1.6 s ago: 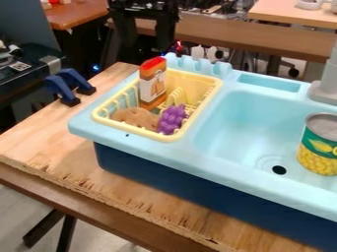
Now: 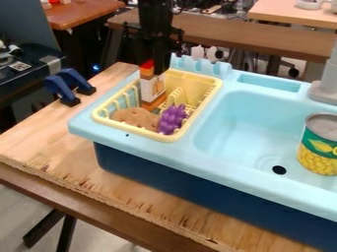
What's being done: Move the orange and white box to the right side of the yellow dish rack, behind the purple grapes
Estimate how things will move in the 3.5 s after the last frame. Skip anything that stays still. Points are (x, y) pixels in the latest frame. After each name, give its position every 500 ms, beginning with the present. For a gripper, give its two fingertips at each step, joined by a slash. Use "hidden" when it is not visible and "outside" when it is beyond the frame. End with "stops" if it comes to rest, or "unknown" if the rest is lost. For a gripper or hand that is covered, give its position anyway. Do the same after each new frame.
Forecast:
orange and white box: (153, 85) (163, 79) (174, 72) (185, 66) (186, 71) (188, 83) (191, 90) (194, 90)
black robot gripper: (146, 69)/(160, 75) (156, 63)/(171, 68) (167, 56)/(181, 61) (177, 50)/(192, 54) (179, 56)/(193, 61) (182, 70)/(197, 75) (183, 78)/(201, 85) (176, 73)/(204, 77)

